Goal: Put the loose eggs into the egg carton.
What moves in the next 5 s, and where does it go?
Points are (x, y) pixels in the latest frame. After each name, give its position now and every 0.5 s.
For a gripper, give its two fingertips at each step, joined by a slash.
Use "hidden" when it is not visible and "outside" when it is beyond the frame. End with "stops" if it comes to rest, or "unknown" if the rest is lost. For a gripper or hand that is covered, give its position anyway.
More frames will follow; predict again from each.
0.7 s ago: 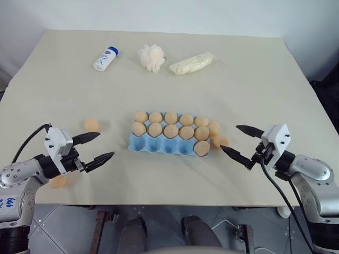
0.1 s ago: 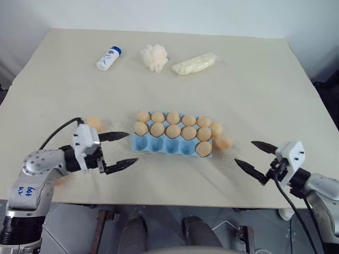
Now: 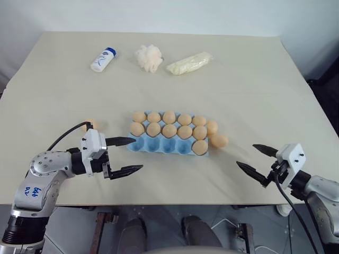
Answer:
brown egg: (219, 140) (220, 140) (215, 139) (199, 138) (187, 143) (187, 143) (187, 144) (183, 144) stops
brown egg: (211, 127) (212, 127) (213, 128) (213, 128) (213, 128) (213, 128) (213, 128) (211, 128) (219, 134) (195, 138) (170, 142)
brown egg: hidden hidden hidden hidden hidden hidden (32, 179) (27, 184) (24, 186) stops
left gripper: (136, 140)/(144, 166) (135, 140)/(143, 165) (131, 140)/(140, 164) (125, 140)/(135, 162) (120, 139)/(132, 160) (123, 136)/(135, 157) (126, 132)/(138, 154) (123, 134)/(136, 155) (120, 134)/(133, 155) (118, 135)/(132, 156) (117, 136)/(131, 157)
right gripper: (252, 145)/(236, 161) (235, 138)/(222, 152) (218, 134)/(208, 146) (202, 133)/(193, 146) (192, 130)/(184, 148) (205, 126)/(196, 144) (217, 122)/(208, 141) (213, 121)/(207, 138) (217, 126)/(212, 140) (195, 127)/(190, 146) (172, 127)/(168, 151)

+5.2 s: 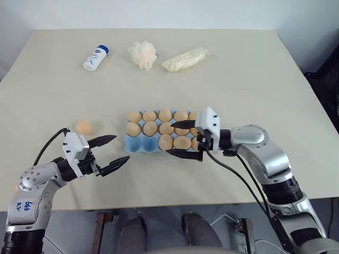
brown egg: (23, 186) (24, 185) (26, 183) (27, 184) (52, 172) (108, 150) (150, 137) (151, 142) (152, 142) stops
brown egg: (83, 128) (84, 127) (85, 126) (85, 126) (88, 124) (89, 124) (88, 124) hidden hidden (90, 123) (101, 126)
left gripper: (117, 136)/(130, 156) (39, 152)/(65, 165) (3, 173)/(31, 182) (17, 176)/(42, 180) (57, 160)/(73, 164) (118, 140)/(126, 149) (155, 127)/(160, 140) (127, 115)/(138, 136) (108, 115)/(124, 130) (90, 115)/(109, 124) (100, 117)/(117, 124)
right gripper: (171, 125)/(166, 151) (187, 136)/(184, 164) (191, 143)/(189, 173) (187, 145)/(186, 176) (188, 146)/(185, 177) (199, 147)/(193, 176) (209, 147)/(199, 175) (207, 138)/(197, 168) (202, 138)/(193, 169) (197, 139)/(189, 169) (195, 139)/(188, 170)

